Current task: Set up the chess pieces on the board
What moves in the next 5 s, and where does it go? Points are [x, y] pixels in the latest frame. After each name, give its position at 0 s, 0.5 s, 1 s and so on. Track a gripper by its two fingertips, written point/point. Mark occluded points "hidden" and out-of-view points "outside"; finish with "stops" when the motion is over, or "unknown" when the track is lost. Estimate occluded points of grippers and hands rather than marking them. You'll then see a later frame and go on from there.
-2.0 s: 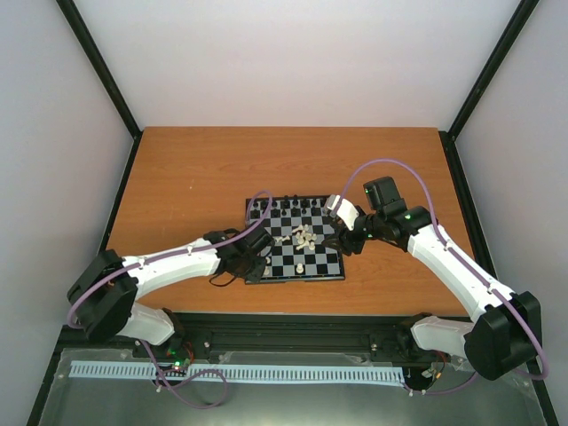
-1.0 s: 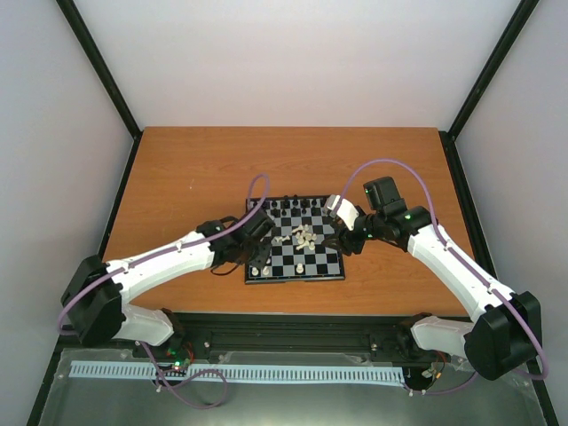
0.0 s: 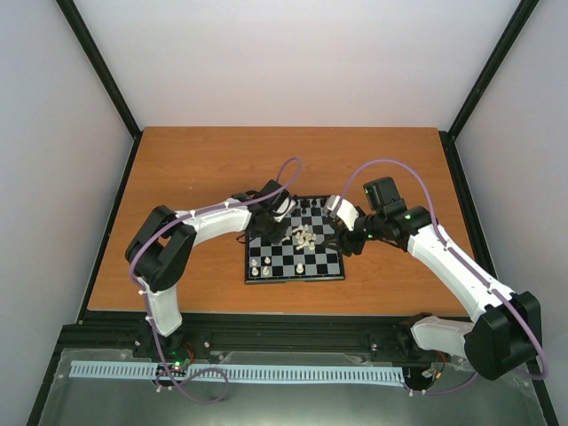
robot's left gripper: [273, 231]/[282, 236] [271, 234]/[281, 239] [267, 240]/[277, 246] [266, 245]/[275, 250] [267, 248]/[273, 252] [266, 250]/[273, 253] [267, 251]/[271, 254] [283, 228]/[287, 230] [290, 230]/[294, 233] stops
robot's right gripper: [324, 244]/[331, 227] [323, 245]/[331, 228] [323, 245]/[331, 228] [323, 245]/[331, 228] [323, 245]/[331, 228] [323, 245]/[331, 228] [323, 245]/[331, 228] [312, 223]/[321, 210] [300, 226]/[303, 221] [298, 226]/[299, 224] [297, 227]/[299, 225]

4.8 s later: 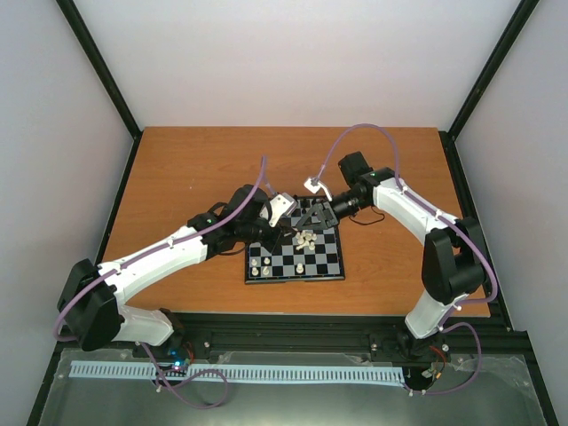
white pawn: [295, 229] [295, 229] [291, 258] hidden hidden hidden [295, 251] stops
white rook: [311, 246] [311, 246] [311, 246] [311, 246] [311, 246] [311, 246] [311, 246] [311, 246] [312, 246] [314, 249] [327, 261]
robot's left gripper: [292, 231]/[296, 234] [292, 231]/[296, 235] [292, 232]/[297, 236] [283, 234]/[292, 240] [285, 255]/[295, 264] [284, 242]/[294, 251] [265, 222]/[278, 227] [263, 232]/[279, 235] [252, 226]/[271, 230] [245, 230]/[264, 234] [237, 222]/[256, 228]
robot's right gripper: [297, 227]/[299, 225] [296, 229]/[297, 228] [296, 229]/[296, 229] [303, 227]/[303, 227] [325, 214]/[327, 212] [329, 213]/[331, 210] [337, 215]/[340, 211] [315, 245]/[317, 238] [310, 247]/[312, 241] [312, 246]/[312, 244] [326, 256]/[326, 254]

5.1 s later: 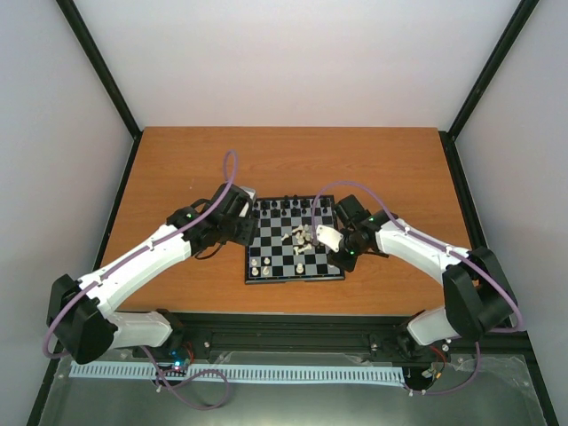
white queen: [304, 248] [304, 248] [304, 248] [304, 248] [304, 248] [303, 249] [302, 249] [306, 246] [304, 232] [304, 228] [305, 227]
robot's left gripper: [236, 222]/[256, 228] [235, 222]/[255, 228] [236, 222]/[255, 229] [236, 223]/[256, 229] [236, 223]/[256, 230] [236, 225]/[255, 231] [236, 226]/[255, 232] [249, 227]/[268, 232] [287, 211]/[300, 213] [301, 219]/[309, 219] [303, 220]/[307, 220]
robot's right gripper: [330, 262]/[330, 260] [331, 265]/[331, 263] [331, 269]/[333, 265] [326, 265]/[328, 257] [312, 254]/[311, 246] [310, 253]/[308, 244] [309, 253]/[307, 246] [313, 248]/[313, 243] [310, 238]/[312, 233] [311, 232]/[312, 228] [311, 231]/[313, 227]

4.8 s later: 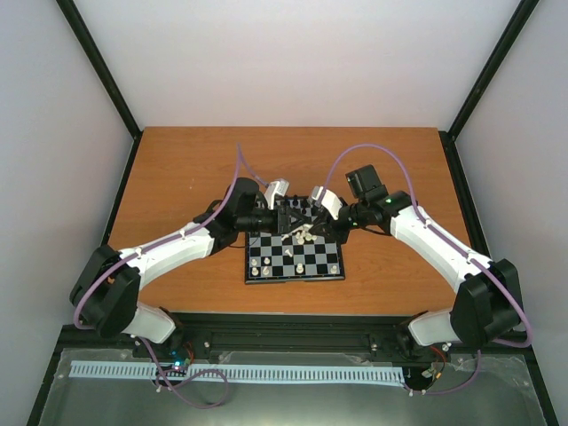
white queen: [304, 227] [305, 228] [305, 228] [289, 252] hidden hidden [289, 269] stops
robot's left gripper: [303, 220]/[308, 220] [303, 222]/[309, 222] [304, 222]/[306, 222] [281, 243]/[285, 245] [278, 259]/[282, 261] [284, 262]/[288, 264] [286, 262]/[293, 266] [278, 251]/[293, 260] [222, 199]/[250, 205] [214, 203]/[242, 210] [213, 203]/[242, 210]
robot's right gripper: [311, 231]/[312, 227] [311, 230]/[313, 226] [311, 231]/[314, 226] [320, 228]/[327, 214] [321, 228]/[328, 215] [321, 228]/[328, 215] [321, 228]/[328, 215] [323, 229]/[330, 216] [310, 233]/[314, 223] [303, 240]/[306, 231] [299, 240]/[301, 234]

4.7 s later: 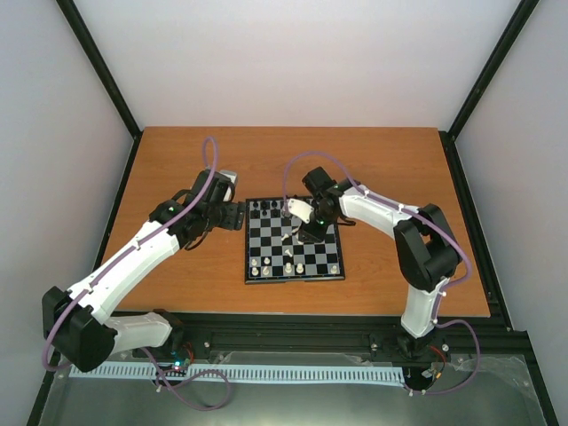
white bishop: [300, 240] [305, 245] [310, 251] [316, 265] [313, 268] stops
robot's left gripper: [214, 203]/[242, 210] [214, 204]/[242, 210] [214, 204]/[242, 210] [214, 204]/[243, 211] [216, 205]/[244, 212] [216, 205]/[244, 213] [217, 206]/[245, 214] [225, 211]/[250, 219] [243, 221]/[261, 228] [274, 235]/[290, 243] [278, 243]/[289, 249]
robot's right gripper: [300, 241]/[303, 232] [300, 240]/[300, 238] [306, 242]/[306, 241] [317, 264]/[318, 263] [312, 266]/[312, 264] [312, 267]/[312, 265] [311, 269]/[312, 264] [312, 255]/[315, 246] [315, 242]/[318, 233] [326, 235]/[331, 227] [325, 238]/[329, 229]

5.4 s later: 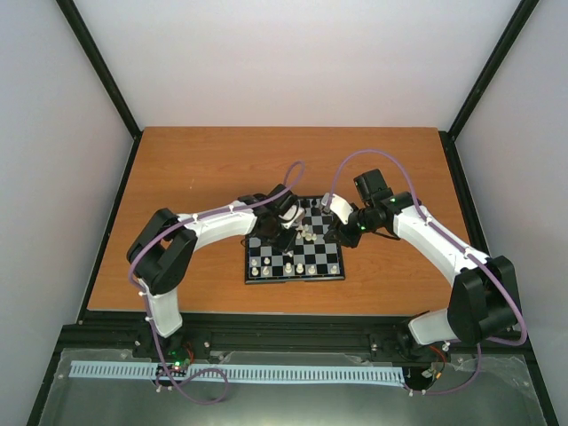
robot's left gripper: [285, 244]/[294, 248] [276, 232]/[287, 238] [278, 234]/[287, 238] [281, 236]/[286, 239] [282, 235]/[285, 236] [285, 216]/[288, 217] [295, 220]/[297, 221] [297, 226]/[299, 226] [299, 224]/[301, 225] [296, 222]/[303, 223] [281, 215]/[291, 222]
robot's right gripper: [325, 239]/[329, 230] [325, 239]/[329, 230] [325, 239]/[329, 231] [325, 239]/[329, 231] [325, 241]/[328, 232] [322, 230]/[323, 216] [304, 226]/[302, 212] [303, 225]/[301, 212] [302, 227]/[301, 219] [302, 224]/[302, 219] [300, 222]/[301, 218]

